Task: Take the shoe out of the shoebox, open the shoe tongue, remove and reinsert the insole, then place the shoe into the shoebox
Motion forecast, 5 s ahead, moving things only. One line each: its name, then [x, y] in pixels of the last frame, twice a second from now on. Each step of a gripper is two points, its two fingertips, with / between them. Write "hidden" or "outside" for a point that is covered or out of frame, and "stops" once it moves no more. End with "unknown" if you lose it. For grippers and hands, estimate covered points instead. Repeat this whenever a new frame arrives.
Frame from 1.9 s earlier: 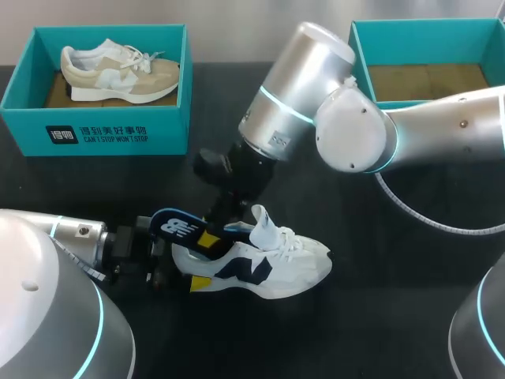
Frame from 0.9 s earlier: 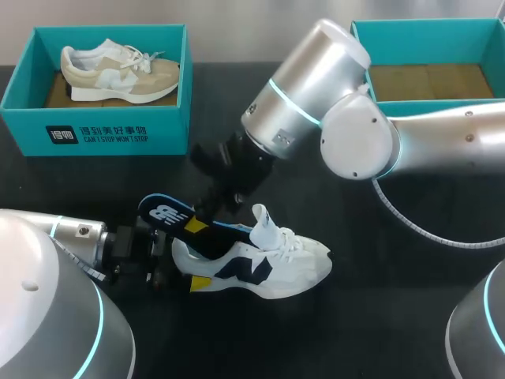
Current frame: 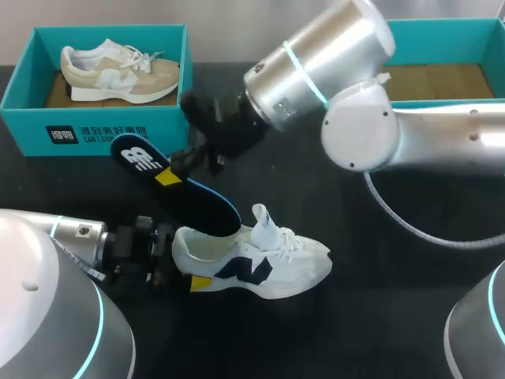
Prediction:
black and blue insole: [178, 188] [185, 179] [184, 159] [194, 152] [204, 144] [238, 131] [284, 125] [309, 126] [324, 144] [334, 166] [331, 179]
robot's right gripper: [160, 186]/[160, 185] [170, 176]/[170, 175] [170, 156]/[170, 154] [173, 155]/[173, 154] [190, 137]/[190, 136] [227, 131]/[227, 130] [274, 119]/[273, 118] [302, 113]/[301, 112] [323, 141]/[322, 140] [325, 149]/[324, 148] [323, 165]/[322, 165]

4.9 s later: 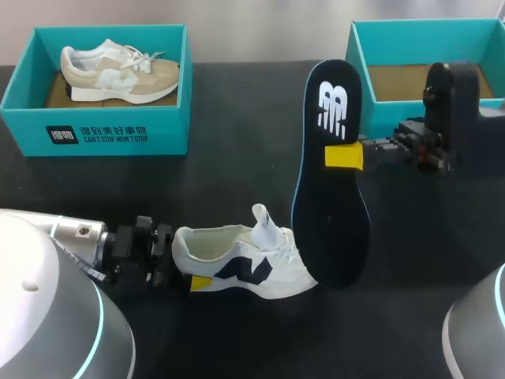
white sneaker with black patch: [252, 260] [252, 260] [250, 259] [245, 258] [240, 257] stops
robot's left gripper: [212, 251]/[210, 284] [212, 250]/[209, 284] [206, 250]/[205, 286] [199, 249]/[197, 284] [190, 246]/[189, 282] [191, 243]/[186, 278] [193, 246]/[186, 280] [187, 243]/[183, 279] [176, 243]/[175, 278] [175, 241]/[171, 276] [171, 236]/[166, 272]

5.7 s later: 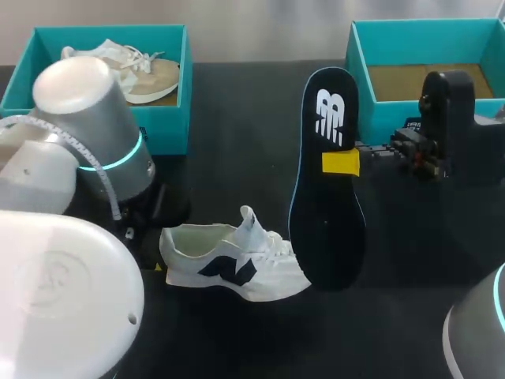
robot's left gripper: [166, 235]/[156, 272] [171, 232]/[160, 270] [178, 219]/[167, 257] [203, 208]/[191, 247] [221, 206]/[213, 244] [226, 212]/[220, 249] [224, 213]/[217, 247] [224, 223]/[217, 251] [226, 237]/[225, 241] [225, 233]/[224, 235] [227, 233]/[225, 234]

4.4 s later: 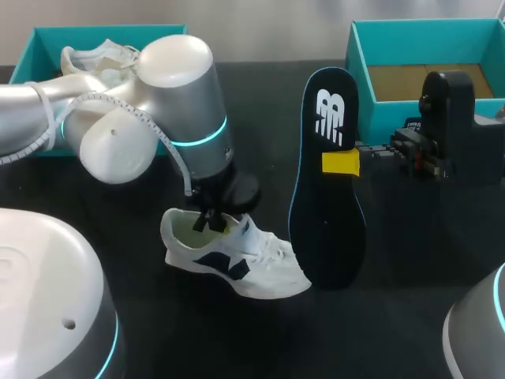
white sneaker with black patch: [238, 255] [232, 258] [228, 267] [223, 277] [230, 282] [238, 282] [241, 279] stops
robot's left gripper: [224, 235]/[223, 237] [228, 233]/[226, 234] [223, 236]/[221, 237] [228, 250]/[226, 250] [244, 259]/[242, 259] [258, 259]/[255, 259] [264, 255]/[253, 258] [285, 232]/[244, 243] [280, 192]/[242, 210] [255, 144]/[232, 172] [232, 138]/[218, 168]

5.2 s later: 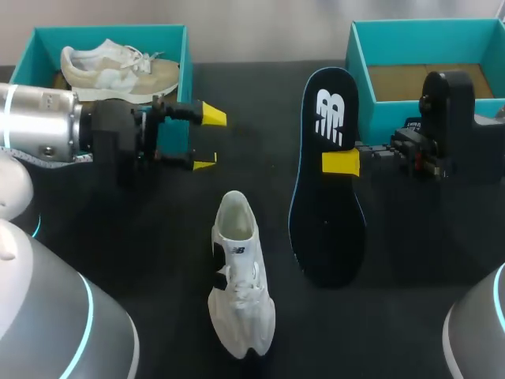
black and blue insole: [327, 183] [346, 152] [331, 131] [317, 109] [303, 104] [288, 111] [273, 120] [261, 130] [258, 133] stops
robot's left gripper: [225, 128]/[216, 163] [205, 117]/[206, 155] [199, 114]/[203, 153] [199, 113]/[203, 153] [199, 113]/[203, 153] [199, 113]/[203, 152] [202, 118]/[207, 156] [210, 117]/[214, 151] [228, 122]/[229, 154] [249, 118]/[248, 143] [255, 118]/[254, 131]
robot's right gripper: [321, 167]/[320, 166] [341, 133]/[340, 133] [327, 95]/[327, 95] [318, 79]/[317, 80] [295, 73]/[295, 74] [282, 81]/[282, 82] [273, 90]/[273, 91] [253, 108]/[253, 109] stops

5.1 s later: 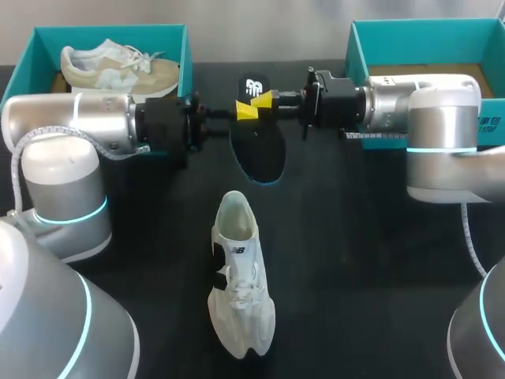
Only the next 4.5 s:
black and blue insole: [257, 130] [259, 130] [248, 134] [219, 135] [210, 127] [208, 117] [202, 113] [196, 117] [196, 120] [200, 133]
robot's left gripper: [257, 120]/[256, 130] [262, 124]/[262, 126] [251, 127]/[251, 130] [223, 132]/[223, 136] [216, 132]/[216, 136] [208, 121]/[208, 124] [206, 117]/[206, 120] [201, 126]/[201, 127] [201, 123]/[201, 123] [205, 129]/[205, 128]
robot's right gripper: [251, 110]/[251, 111] [251, 110]/[251, 111] [258, 102]/[256, 122] [272, 101]/[267, 139] stops

